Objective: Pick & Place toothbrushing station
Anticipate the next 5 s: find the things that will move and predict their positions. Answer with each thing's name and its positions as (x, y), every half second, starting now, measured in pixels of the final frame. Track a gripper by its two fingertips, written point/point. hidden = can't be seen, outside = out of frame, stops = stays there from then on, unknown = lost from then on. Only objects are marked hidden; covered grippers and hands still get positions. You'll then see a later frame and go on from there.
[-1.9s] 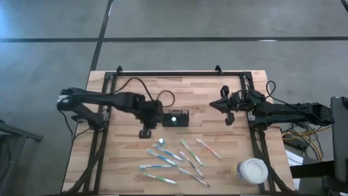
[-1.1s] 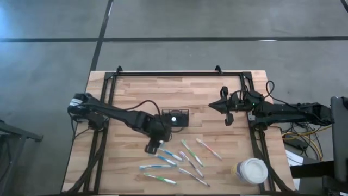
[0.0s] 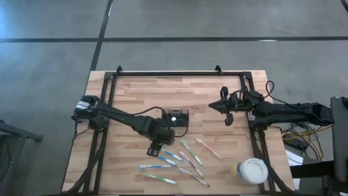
robot's left gripper: (165, 138)/(162, 146) (165, 139)/(163, 145) (165, 141)/(163, 144) (173, 131)/(171, 135) (177, 111)/(176, 115) stops

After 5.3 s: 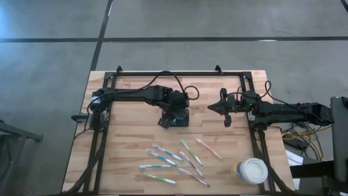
robot's left gripper: (178, 112)/(176, 115) (178, 114)/(176, 117) (179, 115)/(177, 118) (179, 116)/(177, 119) (180, 116)/(178, 119) (180, 116)/(178, 120) (181, 116)/(178, 120) (182, 114)/(178, 120) (180, 108)/(177, 115) (155, 99)/(155, 101) (141, 102)/(141, 103)

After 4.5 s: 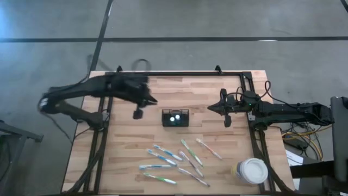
orange and white toothbrush: (209, 149) (209, 149) (209, 149) (209, 149) (209, 149) (209, 149) (209, 149) (210, 149) (209, 145) (207, 140) hidden
robot's left gripper: (155, 99)/(155, 101) (141, 102)/(141, 103) (136, 105)/(136, 105) stops
robot's right gripper: (207, 108)/(207, 108) (207, 108)/(207, 108) (207, 108)/(207, 108) (215, 114)/(215, 114) (207, 132)/(209, 128) (200, 142)/(204, 133) (203, 148)/(207, 141) (204, 149)/(207, 143) (206, 145)/(207, 143) (197, 134)/(197, 134) (197, 112)/(197, 112)

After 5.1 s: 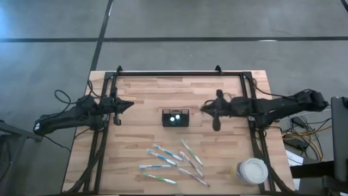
orange and white toothbrush: hidden (210, 104) (213, 104) (205, 104) (191, 105) (187, 107) (183, 109) stops
robot's right gripper: (200, 109)/(200, 109) (209, 104)/(209, 103) (213, 102)/(213, 102) (209, 98)/(209, 97) (185, 103)/(185, 102) (185, 104)/(185, 104) (182, 107)/(182, 107) (181, 109)/(181, 109) (181, 110)/(182, 107) (186, 106)/(186, 100) (209, 99)/(209, 99)

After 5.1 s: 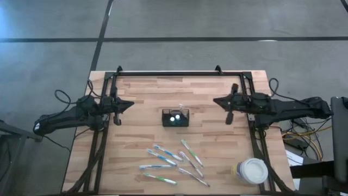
light blue and white toothbrush: (169, 153) (169, 153) (169, 153) (169, 153) (169, 153) (168, 153) (168, 152) (167, 152) (163, 144) (153, 127) (148, 119)
robot's left gripper: (135, 103)/(135, 103) (135, 103)/(135, 103) (135, 103)/(135, 103) (142, 111)/(142, 111) (161, 134)/(160, 136) (162, 143)/(160, 149) (162, 146)/(159, 151) (162, 146)/(160, 149) (161, 143)/(160, 144) (149, 125)/(149, 126) (141, 116)/(140, 117)
robot's right gripper: (213, 100)/(213, 100) (221, 103)/(221, 103) (223, 108)/(223, 108) (223, 108)/(223, 108) stops

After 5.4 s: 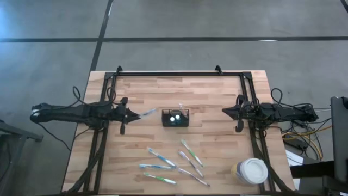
light blue and white toothbrush: (145, 114) (139, 106) (140, 84) (160, 84) (159, 94) (159, 101) (157, 106) (156, 104) (158, 105) (160, 106) (163, 108)
robot's left gripper: (140, 115)/(140, 116) (138, 112)/(138, 113) (131, 85)/(132, 86) (141, 78)/(141, 79) (147, 82)/(147, 83) (149, 88)/(148, 89) (148, 92)/(148, 92) (151, 93)/(150, 93) (157, 93)/(156, 93) (158, 95)/(157, 95) (162, 97)/(161, 97)

